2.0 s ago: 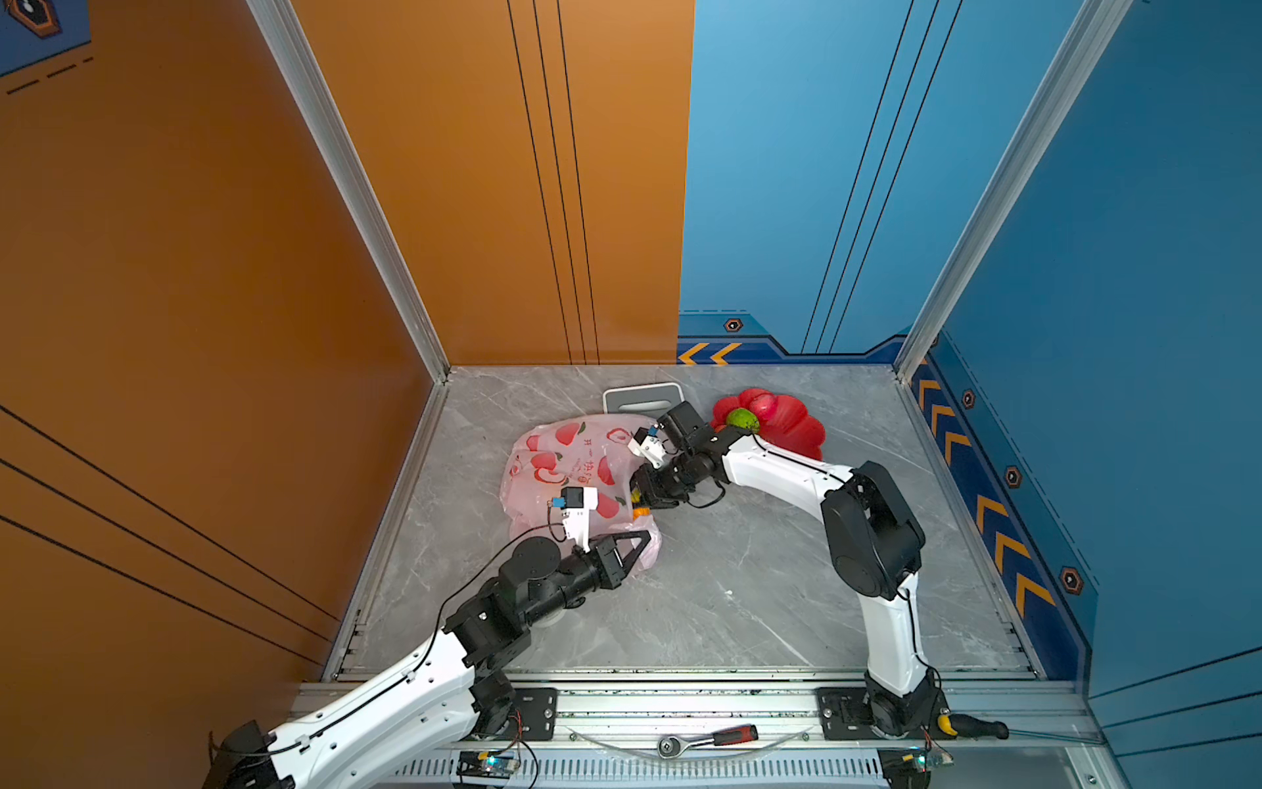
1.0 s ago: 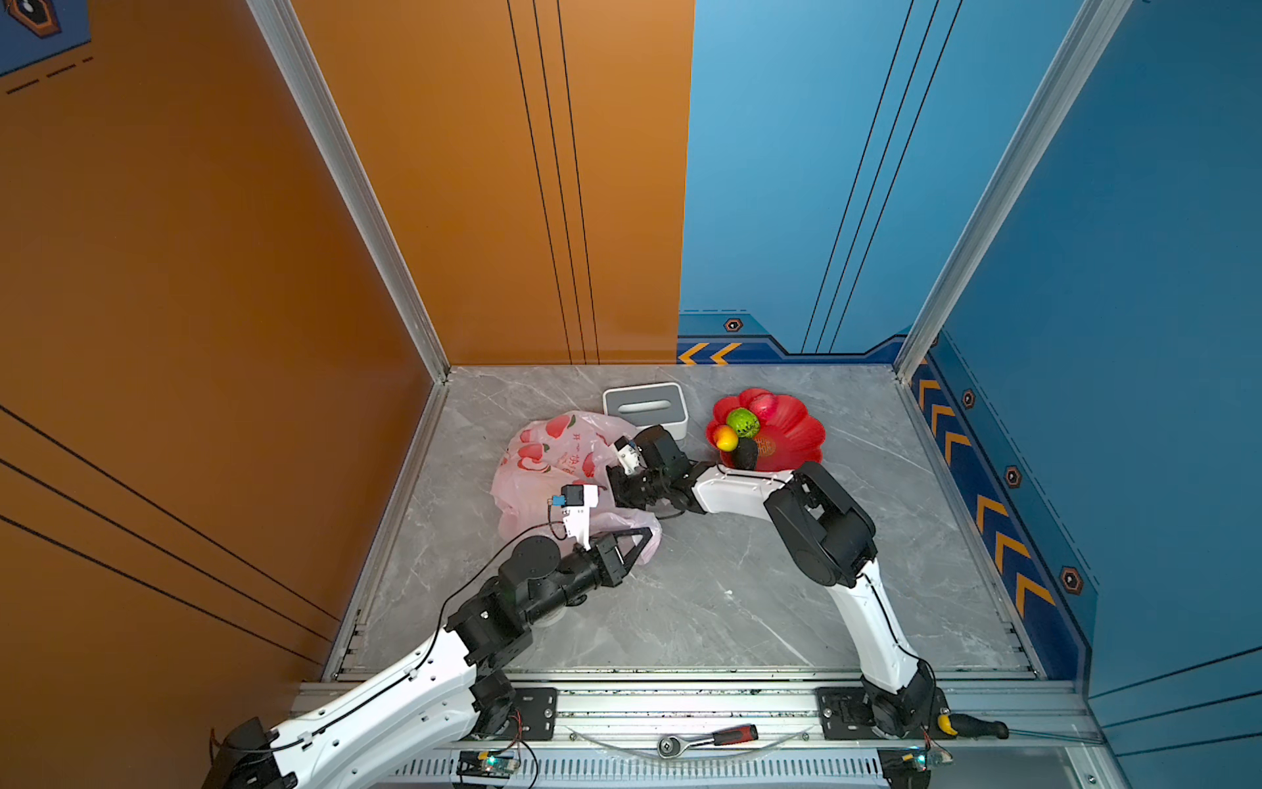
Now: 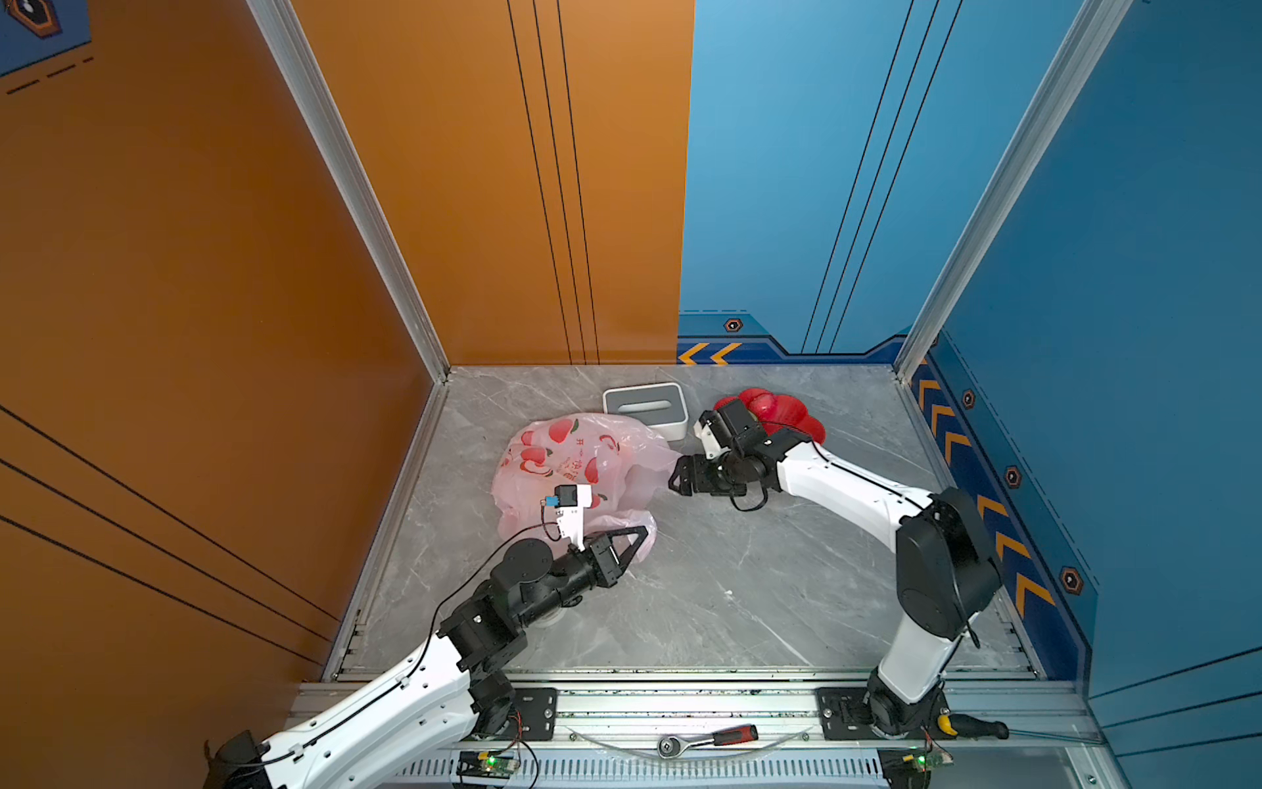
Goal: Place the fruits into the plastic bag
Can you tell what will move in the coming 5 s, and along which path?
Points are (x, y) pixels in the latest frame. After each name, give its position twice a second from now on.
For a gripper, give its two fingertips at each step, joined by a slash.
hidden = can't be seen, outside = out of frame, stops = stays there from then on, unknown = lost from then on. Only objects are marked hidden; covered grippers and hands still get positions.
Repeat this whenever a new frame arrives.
red fruit: (761, 406) hidden hidden hidden (761, 406) (761, 406) (762, 406) (764, 408) (756, 420) (728, 445) (682, 475)
robot's right gripper: (672, 485)/(708, 486) (746, 428)/(794, 435) (735, 416)/(773, 431) (738, 414)/(775, 432) (749, 400)/(782, 421) (749, 402)/(777, 420) (752, 401)/(775, 418) (756, 401)/(774, 414) (769, 409)/(787, 423) (766, 410)/(782, 425) (659, 489)/(676, 497)

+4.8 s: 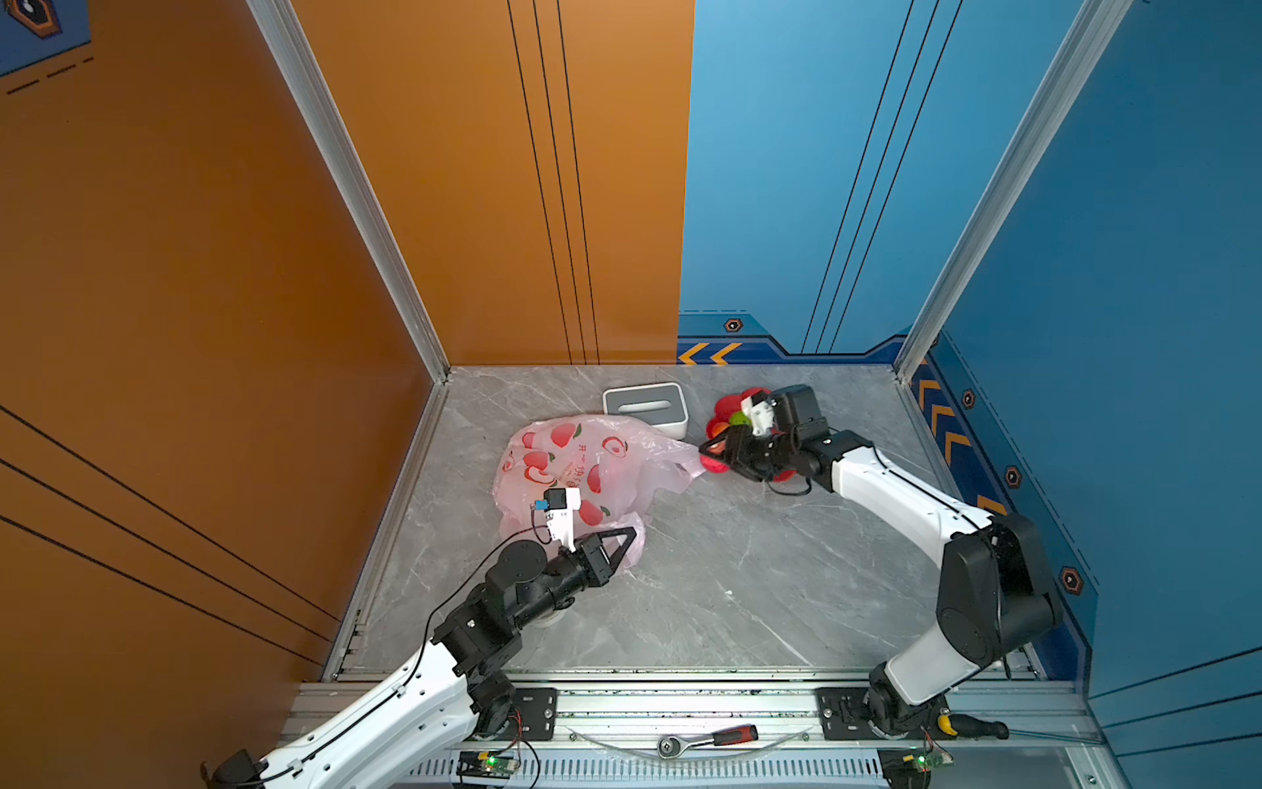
red fruit: (714, 458) (647, 495) hidden hidden hidden hidden hidden hidden hidden hidden hidden
robot's right gripper: (704, 451)/(721, 462) (627, 513)/(644, 521) (589, 499)/(606, 508) (589, 475)/(604, 487) (588, 444)/(605, 462) (595, 430)/(611, 450) (600, 438)/(617, 457) (629, 484)/(655, 496) (699, 472)/(740, 478) (744, 427)/(786, 441) (734, 416)/(773, 431)

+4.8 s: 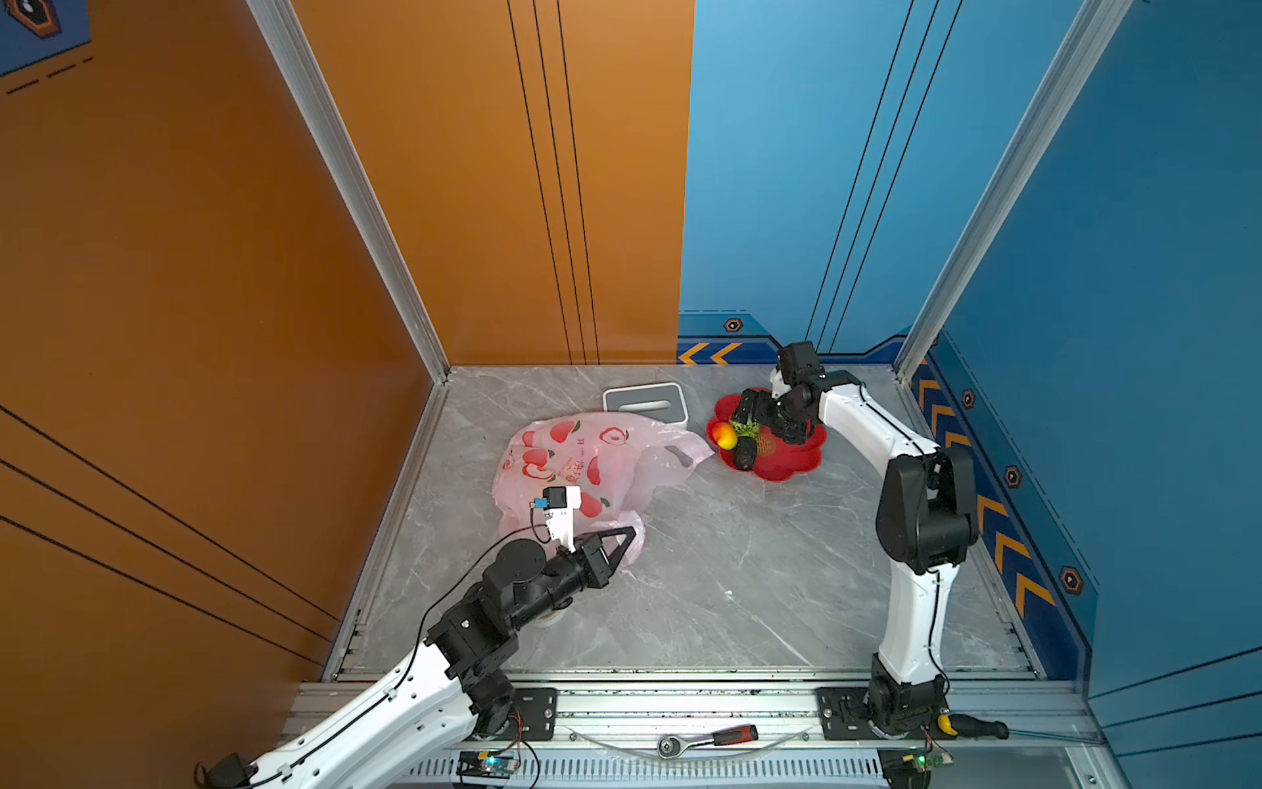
bumpy green fruit: (743, 424) (743, 424) (743, 424) (745, 424) (747, 424) (756, 423) (777, 420) (786, 408) (783, 399) (754, 415) (698, 451)
robot's right gripper: (735, 418)/(775, 433) (731, 415)/(769, 431) (730, 413)/(767, 430) (731, 417)/(765, 433) (737, 419)/(760, 431) (743, 419)/(765, 431) (768, 412)/(790, 427) (781, 398)/(798, 416) (784, 381)/(795, 401) (751, 396)/(754, 416) (692, 438)/(698, 455)

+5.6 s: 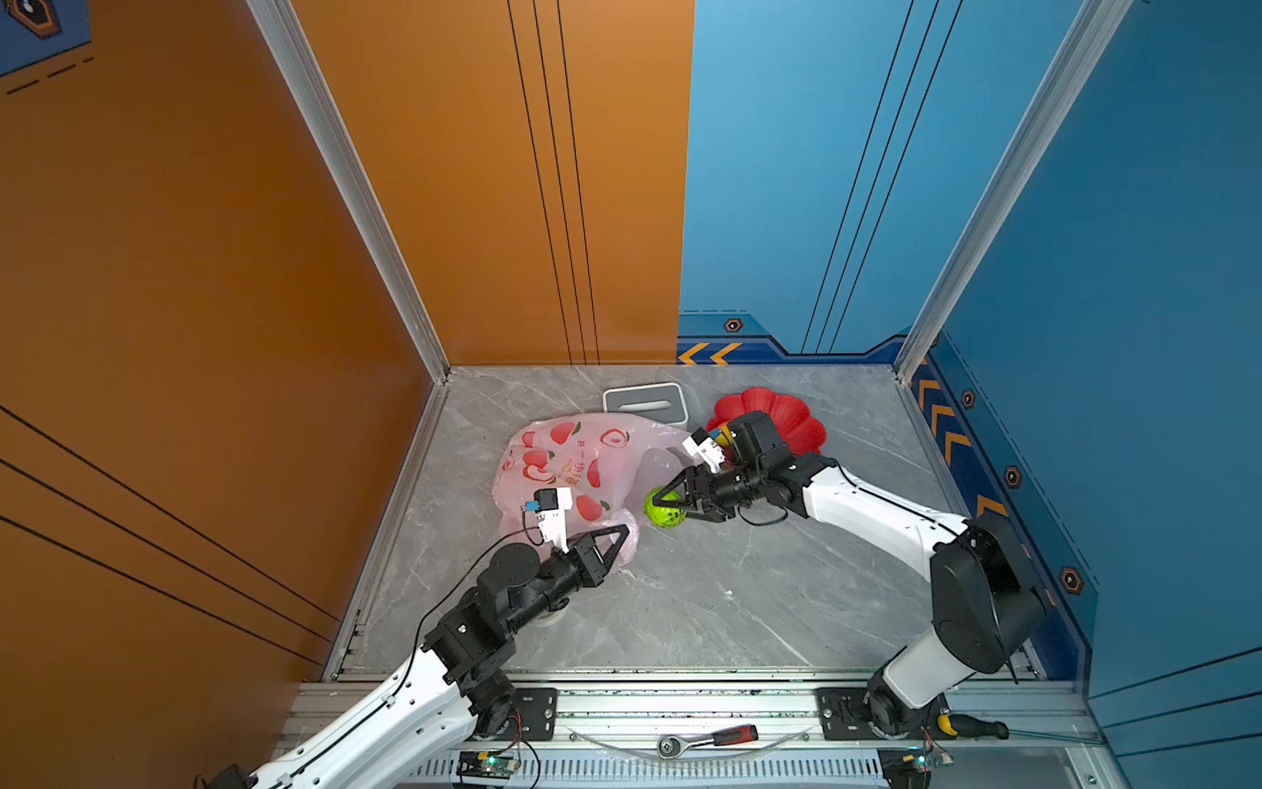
bumpy green fruit: (665, 507) (654, 521) (639, 517) (621, 489) (626, 464) (633, 450) hidden hidden hidden hidden hidden
robot's right gripper: (657, 503)/(674, 512) (643, 518)/(662, 526) (624, 516)/(643, 523) (605, 485)/(623, 494) (601, 459)/(619, 469) (625, 434)/(644, 445) (609, 420)/(632, 439) (607, 414)/(633, 437) (616, 434)/(644, 456) (620, 469)/(652, 487) (673, 496)/(718, 494)

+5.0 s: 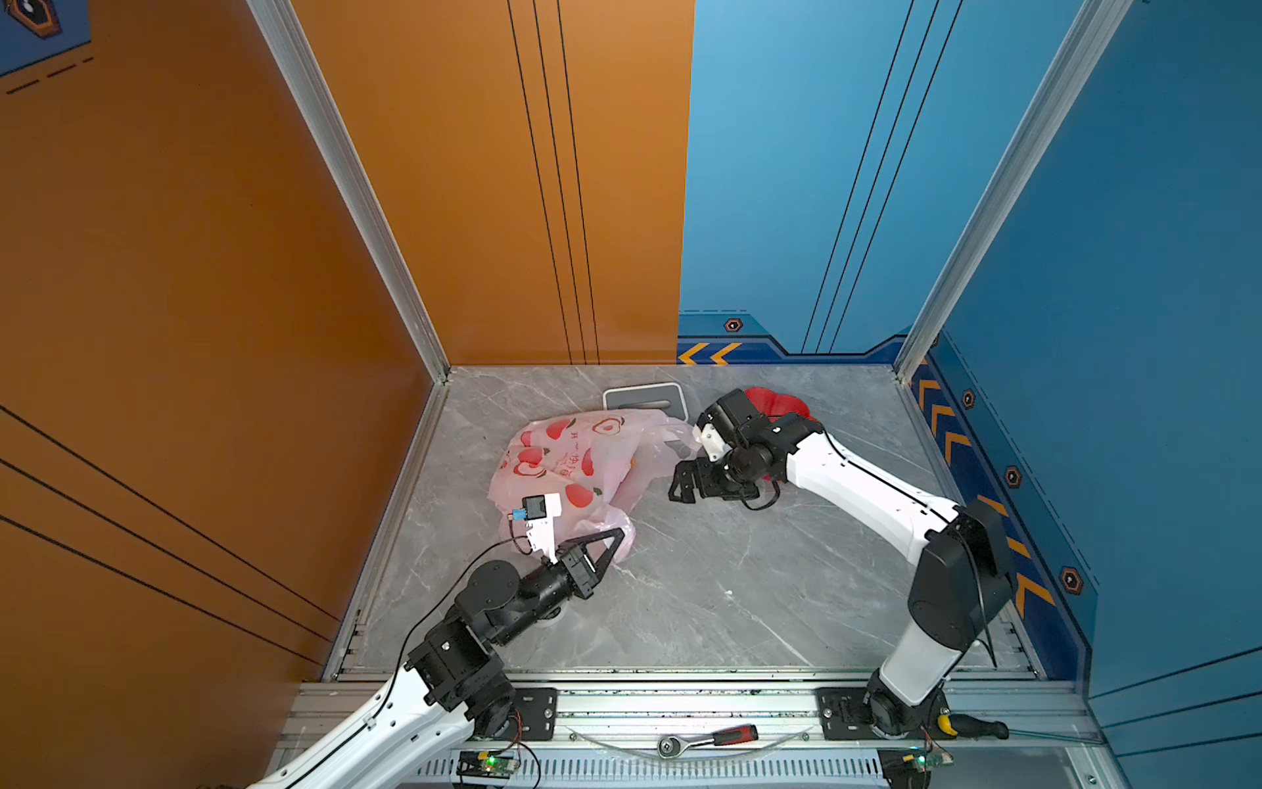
dark avocado: hidden (743, 454) (743, 454) (743, 454) (744, 454) (745, 454) (746, 454) (765, 447) (782, 437) (777, 425) (703, 452)
yellow-red mango: hidden (724, 434) (724, 434) (724, 434) (724, 434) (725, 434) (726, 435) (737, 441) (748, 450) (753, 456) hidden
robot's right gripper: (673, 496)/(718, 494) (747, 450)/(796, 452) (742, 446)/(783, 461) (736, 444)/(772, 457) (733, 447)/(762, 458) (734, 449)/(758, 458) (737, 450)/(755, 457) (759, 446)/(777, 454) (783, 432)/(798, 445) (777, 413)/(782, 428) (693, 443)/(697, 454)

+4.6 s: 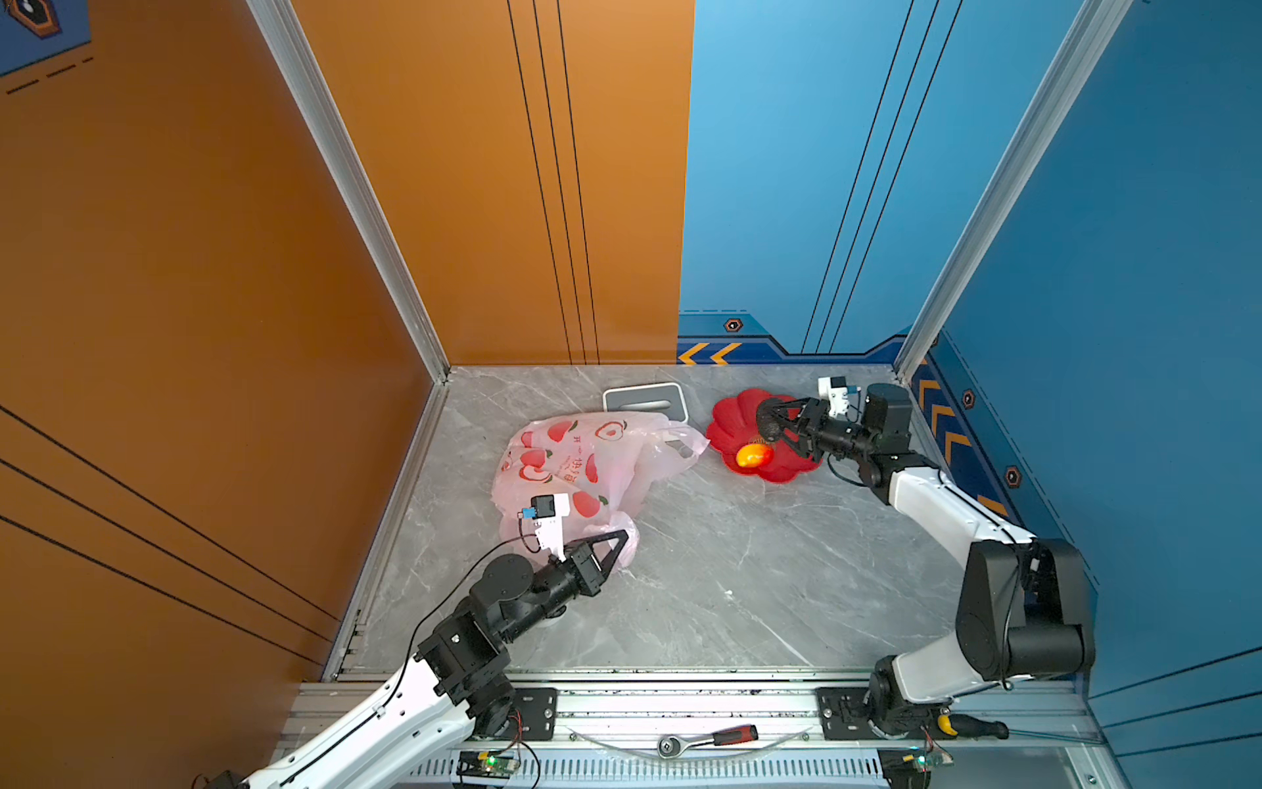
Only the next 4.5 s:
pink printed plastic bag: (582, 473) (582, 473) (578, 473) (572, 475) (562, 480) (550, 485) (550, 485) (556, 483) (564, 479) (571, 478)
dark avocado: (771, 420) (686, 460) (653, 493) (631, 505) (613, 492) hidden hidden hidden hidden hidden
robot's right gripper: (766, 410)/(769, 424) (679, 453)/(685, 463) (644, 489)/(655, 496) (618, 499)/(630, 506) (584, 504)/(596, 509) (555, 523)/(570, 528) (551, 526)/(571, 533) (577, 524)/(602, 527) (642, 477)/(675, 467) (664, 442)/(699, 437)

